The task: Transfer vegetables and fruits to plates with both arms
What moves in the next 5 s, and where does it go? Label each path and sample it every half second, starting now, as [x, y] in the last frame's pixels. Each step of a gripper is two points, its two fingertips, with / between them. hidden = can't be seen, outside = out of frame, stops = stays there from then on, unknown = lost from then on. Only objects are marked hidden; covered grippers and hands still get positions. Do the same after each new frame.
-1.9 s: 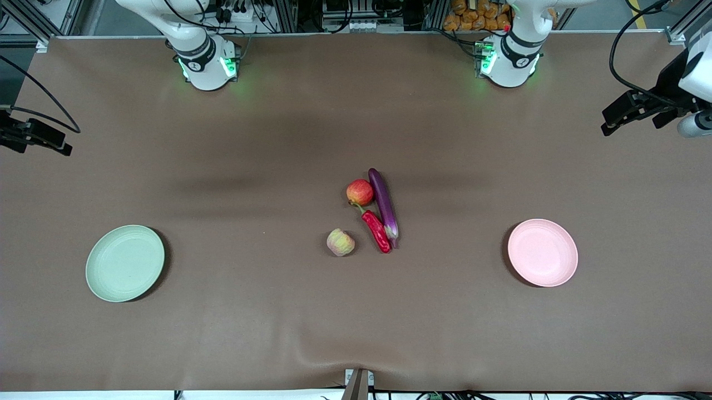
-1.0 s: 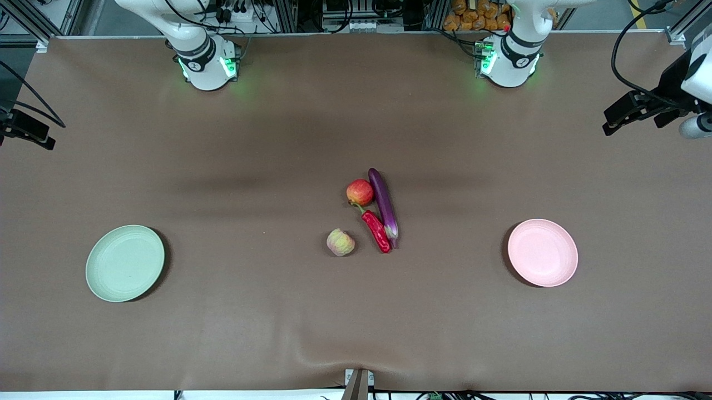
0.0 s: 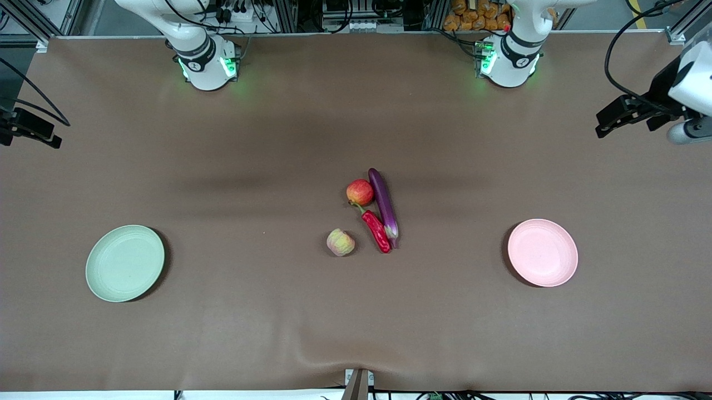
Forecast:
purple eggplant: [385, 207] [385, 207] [385, 207] [385, 207] [385, 207] [385, 207] [385, 207] [384, 207] [389, 209] [436, 219] [501, 231]
robot's left gripper: [599, 135]/[646, 127] [541, 167]/[584, 162] [445, 203]/[479, 192] [391, 211]/[420, 199] [381, 215]/[406, 204] [373, 213]/[396, 201] [372, 210]/[394, 200] [375, 208]/[395, 199] [381, 207]/[391, 203] [426, 221]/[437, 216] [495, 232]/[508, 228]
robot's right gripper: [13, 142]/[58, 144] [11, 141]/[55, 144] [12, 141]/[56, 144] [12, 142]/[56, 144] [14, 142]/[58, 144] [16, 142]/[59, 144] [19, 142]/[62, 144] [19, 142]/[62, 144] [36, 149]/[78, 149] [63, 160]/[104, 157] [144, 209]/[180, 207]

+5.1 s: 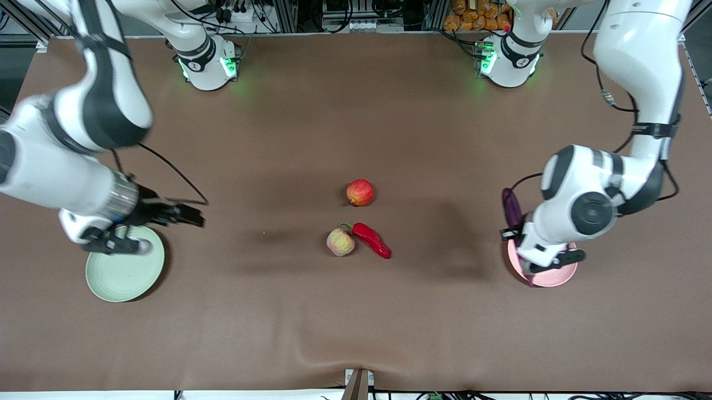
purple eggplant: [520, 234] [549, 246] [552, 251] [550, 249] stops
yellow-pink peach: [340, 242] [340, 242] [340, 242] [340, 243] [340, 243] [320, 243] [262, 243] [193, 243] [118, 243] [109, 243] [117, 244]
robot's left gripper: [510, 234]/[522, 230] [543, 245]/[555, 241] [545, 250]/[556, 247] [540, 247]/[551, 244] [538, 245]/[549, 243] [532, 249]/[560, 243] [538, 251]/[571, 245] [485, 247]/[514, 233] [398, 241]/[421, 221] [365, 246]/[385, 225] [358, 249]/[376, 229]
robot's right gripper: [168, 222]/[201, 222] [245, 235]/[272, 248] [308, 243]/[328, 263] [321, 241]/[339, 261] [330, 235]/[349, 254] [330, 234]/[347, 250] [291, 236]/[312, 251] [177, 241]/[204, 246] [88, 247]/[116, 241] [96, 245]/[120, 239] [105, 246]/[129, 240]

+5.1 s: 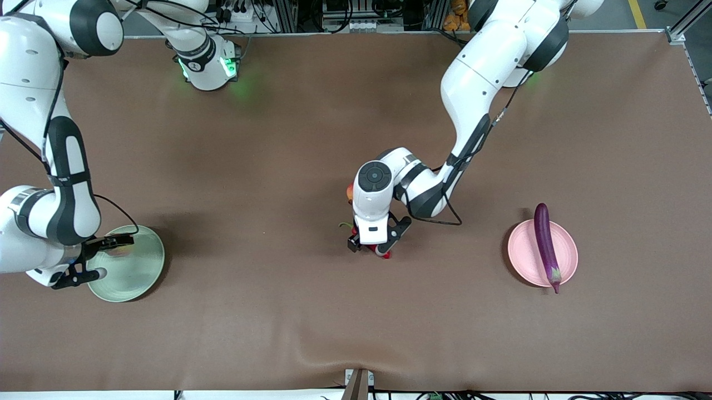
red chili pepper: [370, 239] [372, 242] [410, 259] [460, 255] [512, 243] [526, 240] [535, 247] [539, 252] [530, 250] stops
red pomegranate: [359, 192] [359, 192] [359, 192] [359, 192] [359, 192] [359, 192] [359, 192] [356, 195] [341, 204] [260, 224] [171, 243]
robot's left gripper: [358, 248]/[375, 229] [363, 245]/[370, 238] [407, 265]/[415, 257] [460, 258]/[471, 252] [516, 242]/[528, 238] [518, 240]/[529, 237] [529, 244]/[540, 242] [531, 254]/[541, 252] [529, 259]/[554, 255] [551, 257]/[586, 253] [583, 224]/[626, 218]
robot's right gripper: [106, 247]/[130, 241] [105, 249]/[133, 242] [126, 239]/[156, 239] [200, 225]/[227, 238] [289, 217]/[313, 237] [333, 200]/[358, 216] [343, 185]/[367, 201] [350, 184]/[369, 197] [333, 194]/[352, 207] [261, 215]/[284, 227] [156, 243]/[181, 246]

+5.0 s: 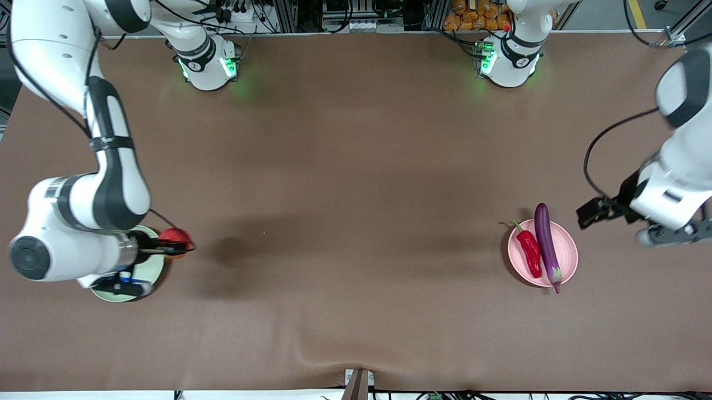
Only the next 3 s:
red pomegranate: [174, 242] [136, 259] [138, 260] stops
robot's left gripper: [582, 227]/[625, 221] [599, 173]/[647, 166] [600, 149]/[651, 143] [605, 139]/[654, 133] stops
robot's right gripper: [160, 242]/[185, 245] [118, 261]/[143, 261] [121, 259]/[149, 258] [121, 260]/[152, 258] [92, 244]/[128, 240] [64, 197]/[105, 199] [31, 147]/[76, 149]

